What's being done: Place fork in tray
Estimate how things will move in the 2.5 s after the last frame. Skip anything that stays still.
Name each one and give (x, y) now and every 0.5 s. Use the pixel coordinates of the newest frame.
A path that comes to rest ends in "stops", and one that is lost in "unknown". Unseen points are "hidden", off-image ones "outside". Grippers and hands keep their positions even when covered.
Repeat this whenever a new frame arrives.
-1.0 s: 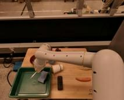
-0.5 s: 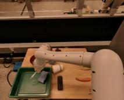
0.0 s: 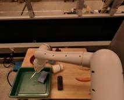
metal fork: (35, 74) (35, 74) (35, 74) (35, 74) (36, 75) (38, 76)

